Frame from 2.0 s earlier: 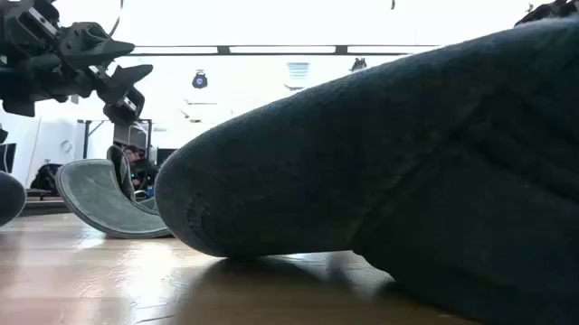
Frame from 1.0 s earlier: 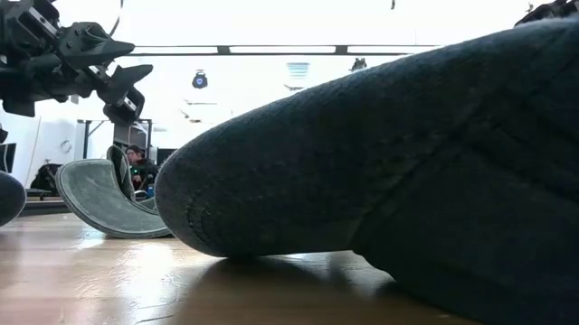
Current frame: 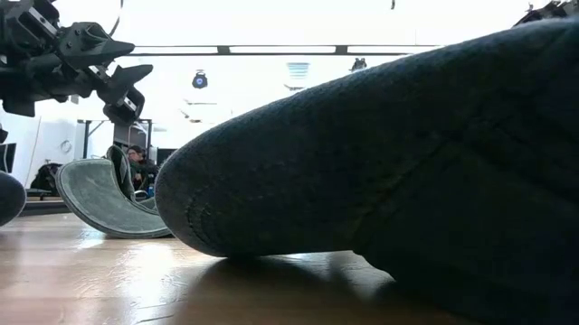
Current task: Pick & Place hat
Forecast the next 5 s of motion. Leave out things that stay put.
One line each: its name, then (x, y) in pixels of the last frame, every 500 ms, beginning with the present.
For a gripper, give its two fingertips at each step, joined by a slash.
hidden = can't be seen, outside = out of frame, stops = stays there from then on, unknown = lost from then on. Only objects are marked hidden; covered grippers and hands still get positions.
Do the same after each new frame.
robot's right gripper: (469, 63)/(455, 75) (470, 37)/(457, 54) (461, 11)/(451, 28) (457, 71)/(458, 79) (450, 113)/(457, 126) (442, 129)/(458, 147) (425, 155)/(447, 174) (417, 172)/(439, 193) (414, 185)/(437, 205) (417, 196)/(433, 209) (416, 187)/(416, 187)

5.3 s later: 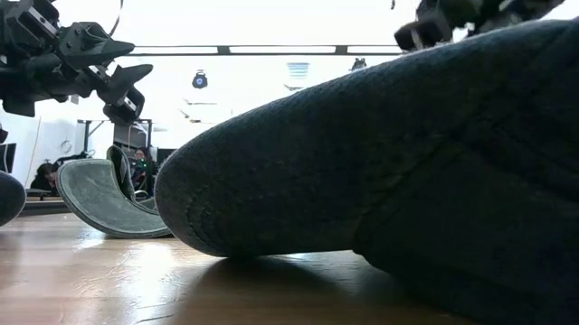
light blue denim cap: hidden (374, 63) (375, 82) hidden hidden hidden hidden hidden hidden hidden hidden
robot's right gripper: (381, 120)/(381, 121) (391, 41)/(391, 41) (378, 58)/(378, 58) (368, 100)/(368, 100) (369, 110)/(369, 111) (374, 118)/(378, 120) (372, 115)/(379, 120) (388, 120)/(394, 122) (400, 69)/(403, 73) outside/(457, 2) (425, 26)/(421, 35)

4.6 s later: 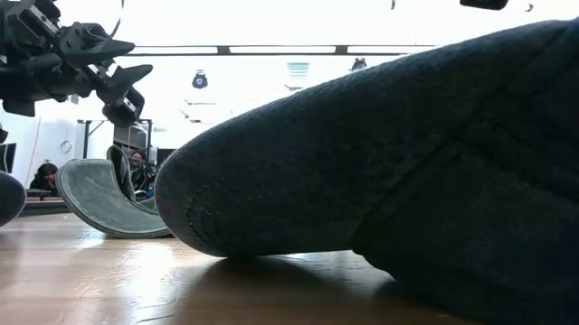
blue denim cap: (416, 176) (416, 176) (416, 176) (416, 176) (416, 176) (416, 176) (417, 179) (419, 192) (411, 170) (362, 5) (360, 34)
robot's left gripper: (146, 72)/(132, 55) (146, 72)/(132, 55) (145, 71)/(129, 54) (137, 67)/(119, 50) (131, 64)/(111, 46) stops
robot's right gripper: outside/(455, 2) (422, 31)/(416, 43) (413, 49)/(394, 88) (387, 104)/(375, 141) (371, 121)/(364, 156) (376, 141)/(370, 174) (379, 160)/(374, 196) (395, 229)/(393, 244) (374, 112)/(374, 112) outside/(349, 0) (369, 39)/(369, 39)

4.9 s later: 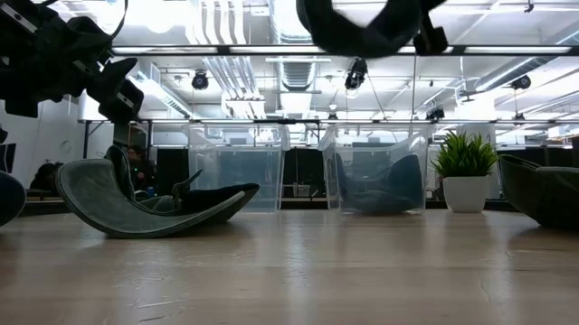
blue denim cap: (360, 23) (360, 79) (371, 107) (378, 132) (378, 143) (378, 148) (380, 150) (380, 150) (380, 150) (380, 150) (382, 156)
robot's right gripper: (367, 31)/(367, 31) (363, 75)/(363, 75) (371, 99)/(371, 100) (375, 120)/(375, 120) (376, 127)/(376, 127) (369, 120)/(375, 127) (386, 93)/(391, 99) (380, 104)/(382, 106) (358, 117)/(360, 118) (386, 117)/(388, 117) (390, 127)/(392, 127)

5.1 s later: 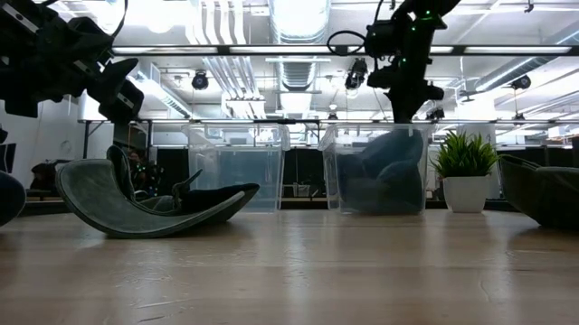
robot's left gripper: (130, 67)/(110, 49) (130, 67)/(110, 49) (130, 67)/(110, 49) (131, 67)/(111, 49) (130, 63)/(111, 45) (124, 35)/(101, 15) outside outside outside outside outside
robot's right gripper: (389, 129)/(391, 130) (389, 139)/(391, 139) (389, 144)/(391, 144) (383, 152)/(384, 152) (384, 89)/(386, 91) (404, 9)/(404, 13) (425, 8)/(424, 12) (424, 21)/(423, 25) (424, 28)/(423, 32) stops

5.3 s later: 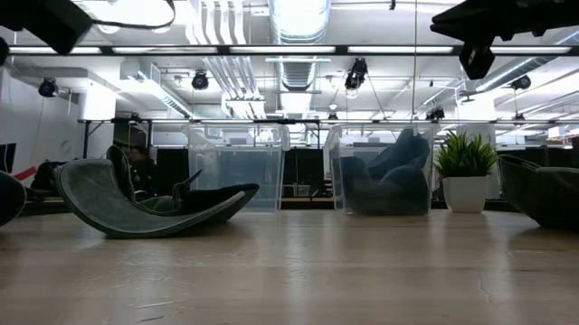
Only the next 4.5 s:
dark navy cap: (5, 197) (5, 197) (8, 197) (12, 198) (12, 203) (47, 110) (121, 18) (219, 43) (288, 68) (303, 71)
robot's left gripper: outside outside outside outside outside outside outside (213, 20)/(214, 19) (255, 42)/(255, 41) (263, 41)/(264, 41)
robot's right gripper: (425, 27)/(424, 31) (425, 28)/(424, 32) (425, 27)/(424, 31) (425, 27)/(424, 31) (425, 27)/(424, 31) (425, 22)/(424, 26) (421, 17)/(419, 25) outside/(384, 1) (356, 4)/(355, 19) (332, 9)/(335, 22)

